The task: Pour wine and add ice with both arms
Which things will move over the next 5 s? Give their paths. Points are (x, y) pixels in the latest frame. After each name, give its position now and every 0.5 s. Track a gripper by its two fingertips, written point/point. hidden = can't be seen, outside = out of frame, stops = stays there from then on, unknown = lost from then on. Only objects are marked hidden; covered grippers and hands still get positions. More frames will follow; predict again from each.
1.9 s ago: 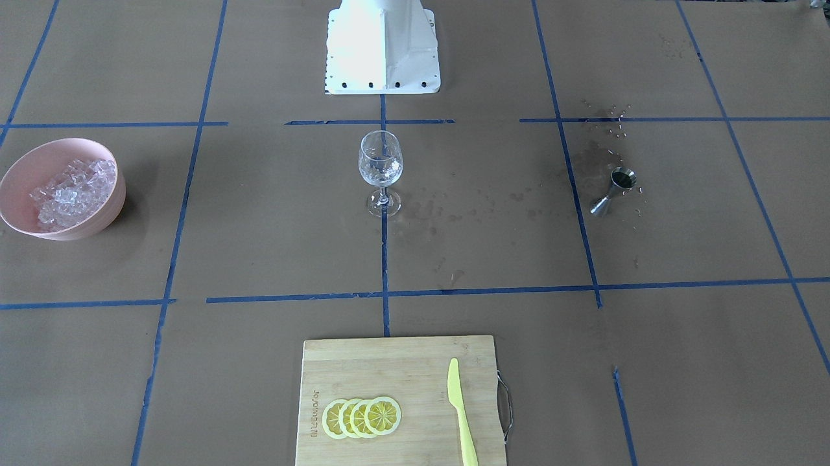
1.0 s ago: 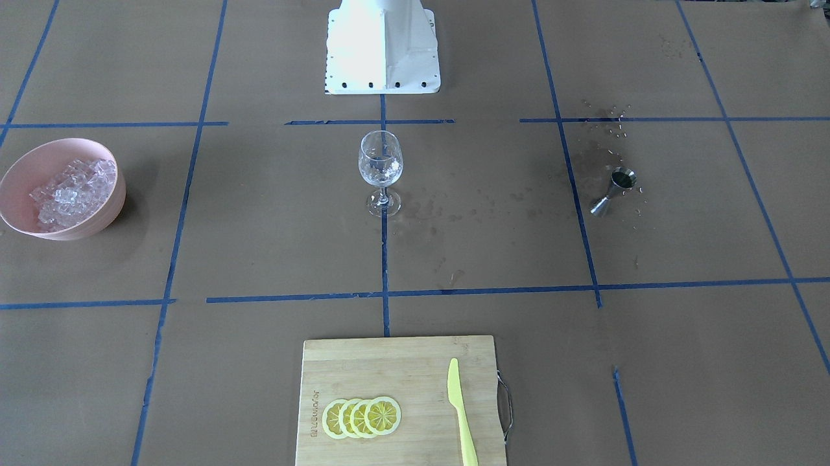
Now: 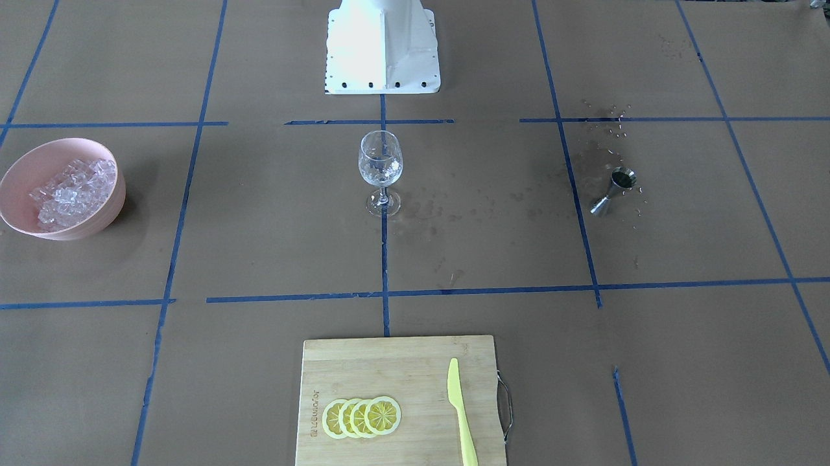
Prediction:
robot's left gripper: outside outside/(791, 166) (772, 189)/(721, 163) (717, 171)/(673, 147) (683, 154)/(644, 129) (648, 157)/(610, 138) (634, 164)/(597, 151) (636, 169)/(597, 158) (635, 174)/(594, 164) (626, 179)/(585, 171) (621, 186)/(580, 178)

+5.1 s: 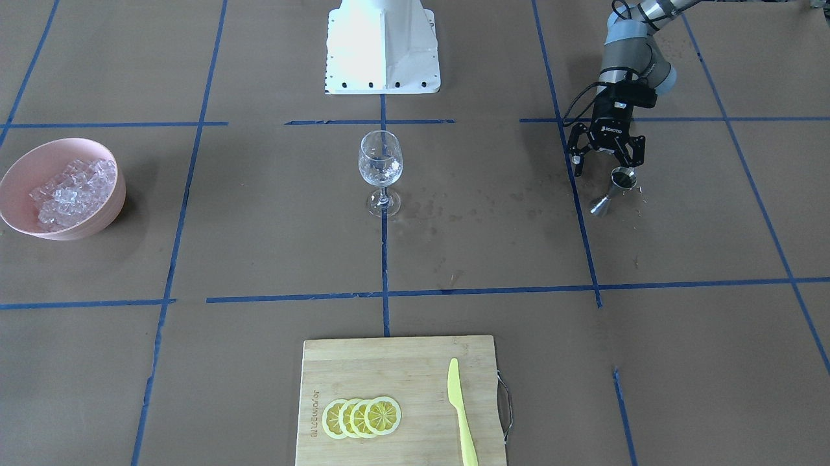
steel jigger: (613, 190) (613, 190) (613, 190) (613, 188) (613, 186) (610, 182) (564, 162) (518, 143) (481, 139) (444, 135) (425, 129)
robot's left gripper: (623, 187)/(582, 180) (635, 197)/(593, 191) (627, 202)/(592, 197) (628, 208)/(597, 203) (610, 213)/(601, 211) (610, 211)/(599, 209) (578, 200)/(567, 197) (500, 176)/(488, 172) (464, 171)/(453, 166) (445, 164)/(434, 159) (423, 164)/(413, 160)

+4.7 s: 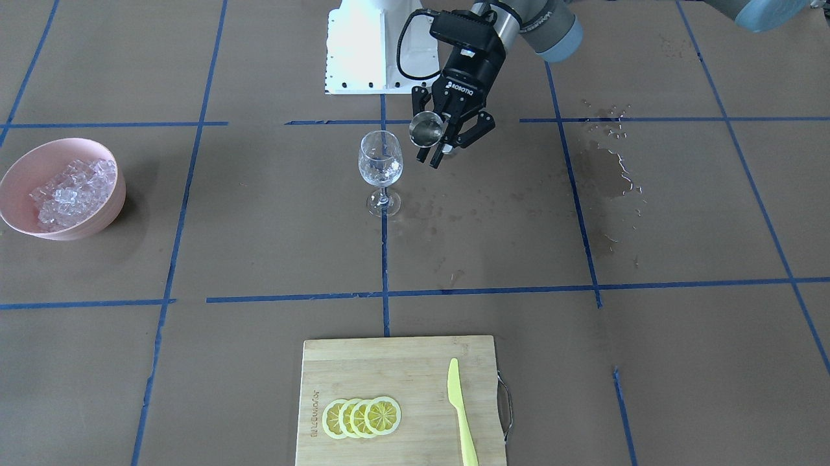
steel jigger: (432, 133) (421, 127) (411, 120) (404, 115) (409, 113) (413, 112) (417, 112) (421, 113) (424, 114) (425, 114) (440, 118)
robot's left gripper: (437, 166)/(426, 161) (419, 162)/(409, 158) (405, 150)/(396, 145) (405, 141)/(397, 137) (410, 140)/(403, 136) (414, 141)/(407, 137) (419, 140)/(414, 137) (422, 140)/(418, 137) (427, 140)/(424, 138) stops

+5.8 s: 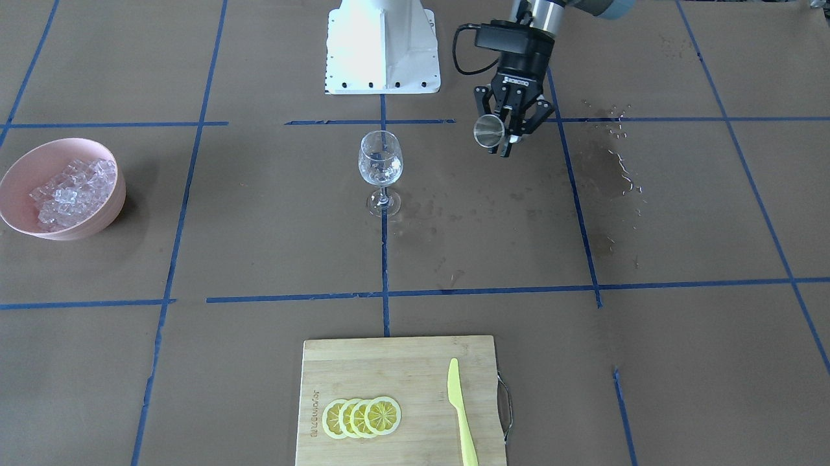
steel jigger: (495, 132) (558, 144) (620, 157) (682, 169) (675, 173) (667, 177) (659, 181) (652, 180) (646, 179) (640, 179) (635, 180)
robot's left gripper: (504, 157)/(494, 154) (594, 170)/(584, 166) (656, 180)/(645, 178) (680, 192)/(670, 191) (674, 199)/(665, 199) (669, 199)/(659, 198) (667, 198)/(652, 197) (665, 197)/(649, 196) (654, 197)/(638, 195) (643, 196)/(627, 194) (643, 195)/(621, 192)

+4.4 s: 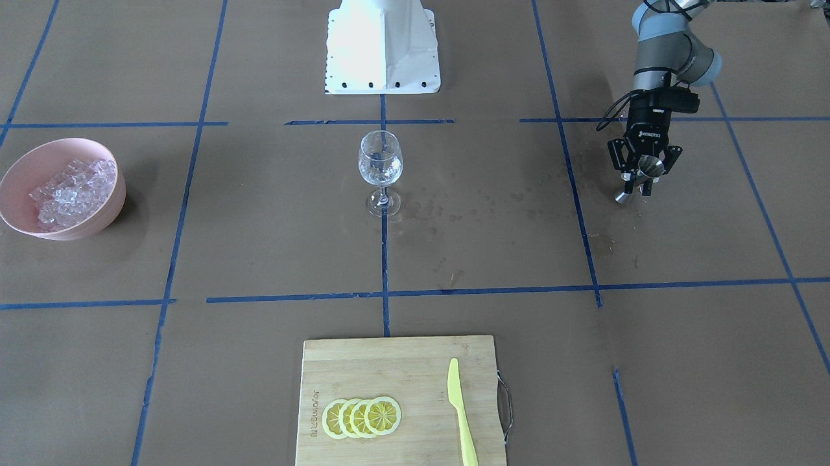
robot's left gripper: (644, 196)/(628, 194) (642, 196)/(624, 193) (648, 190)/(610, 184) (658, 175)/(615, 165) (670, 160)/(628, 148) (721, 161)/(677, 149) (751, 161)/(711, 145) (772, 166)/(734, 149) stops
robot's right gripper: outside outside outside outside outside outside outside (46, 194)/outside (71, 196)/(28, 197) (60, 197)/(41, 198) (58, 192)/(44, 192)

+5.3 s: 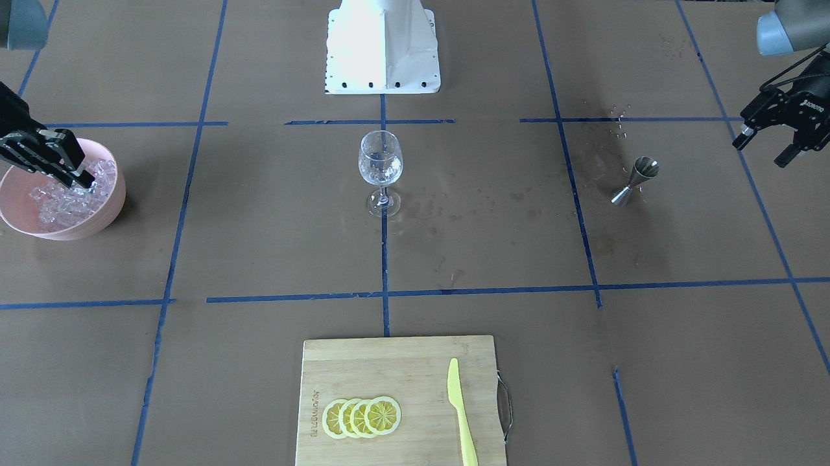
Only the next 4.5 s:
clear ice cube: (83, 185) (236, 157) (377, 130) (393, 124) (386, 137) (380, 149) (381, 160) stops
robot's left gripper: (777, 165)/(738, 148) (777, 165)/(739, 148) (778, 165)/(739, 149) (778, 164)/(739, 147) (778, 163)/(739, 146) (778, 163)/(739, 146) (778, 164)/(740, 147) (790, 171)/(749, 157) outside/(801, 179) outside
robot's right gripper: (70, 185)/(56, 186) (223, 161)/(211, 161) (387, 126)/(374, 126) (402, 120)/(389, 120) (392, 127)/(379, 126) (392, 129)/(371, 127) (350, 138)/(323, 134) (199, 184)/(150, 175) outside outside

